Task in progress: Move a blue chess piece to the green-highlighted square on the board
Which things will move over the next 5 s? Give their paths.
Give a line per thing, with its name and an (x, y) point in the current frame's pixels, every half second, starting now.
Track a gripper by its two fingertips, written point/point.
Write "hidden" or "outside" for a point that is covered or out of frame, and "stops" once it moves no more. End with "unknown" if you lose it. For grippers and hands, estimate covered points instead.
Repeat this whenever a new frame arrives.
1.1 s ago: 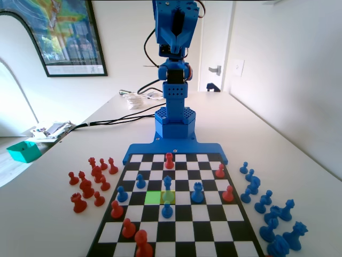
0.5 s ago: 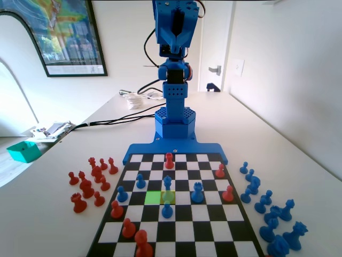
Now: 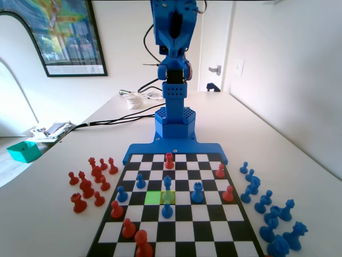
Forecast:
gripper: (179, 73)/(179, 73) (169, 87)/(169, 87) (167, 130)/(166, 130) (169, 160)/(158, 160) (168, 174)/(155, 175) (168, 192)/(154, 194) (170, 196)/(156, 198) (169, 199)/(157, 200) (174, 206)/(161, 207) (173, 204)/(164, 205) (174, 205)/(170, 205)

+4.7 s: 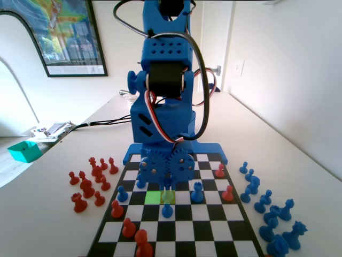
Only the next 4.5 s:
blue chess king: (168, 191) (167, 187) (157, 188) (151, 190) stops
gripper: (174, 205)/(170, 205) (173, 197)/(170, 197) (159, 195)/(156, 195) (155, 200)/(152, 200) (156, 200)/(144, 201) (158, 189)/(145, 191) (178, 136)/(169, 137) (195, 66)/(195, 66) (187, 52)/(187, 52) (181, 66)/(181, 66)

